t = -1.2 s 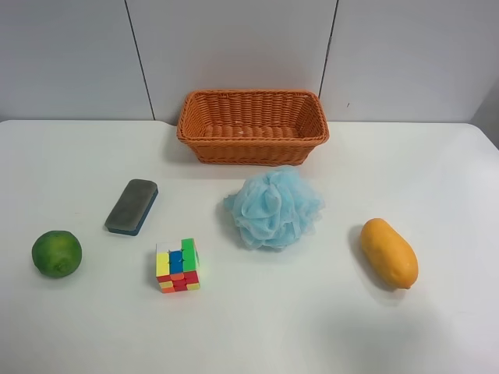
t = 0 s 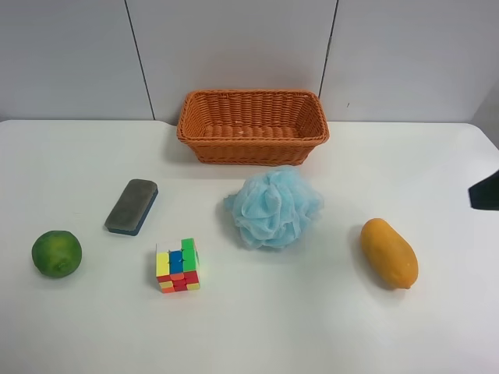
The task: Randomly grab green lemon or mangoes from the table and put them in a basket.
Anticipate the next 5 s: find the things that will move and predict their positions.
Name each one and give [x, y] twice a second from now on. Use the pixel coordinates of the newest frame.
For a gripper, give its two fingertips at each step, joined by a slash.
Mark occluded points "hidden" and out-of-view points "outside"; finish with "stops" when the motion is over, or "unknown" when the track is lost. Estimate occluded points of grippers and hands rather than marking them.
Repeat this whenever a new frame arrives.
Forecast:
yellow mango: [389, 253] [389, 253] [389, 253] [390, 252] [392, 251] [363, 174] [325, 110] [307, 100] [304, 104] [297, 113] [285, 126]
black gripper: [471, 207]/[469, 190] [405, 233]/[419, 218] [366, 260]/[409, 242] [370, 262]/[406, 243] [373, 264]/[404, 244] [343, 189]/[373, 168] [311, 125]/[328, 110] [295, 120]/[306, 105] [291, 126]/[302, 109] [287, 126]/[297, 107] [282, 122]/[291, 98]

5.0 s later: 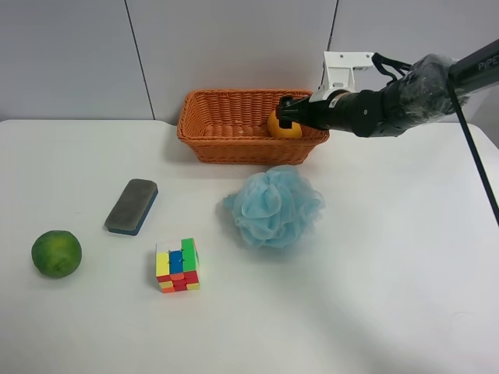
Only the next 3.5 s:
black gripper: [281, 125]/[290, 102] [293, 83]/[297, 55] [392, 113]/[386, 96] outside outside outside outside outside

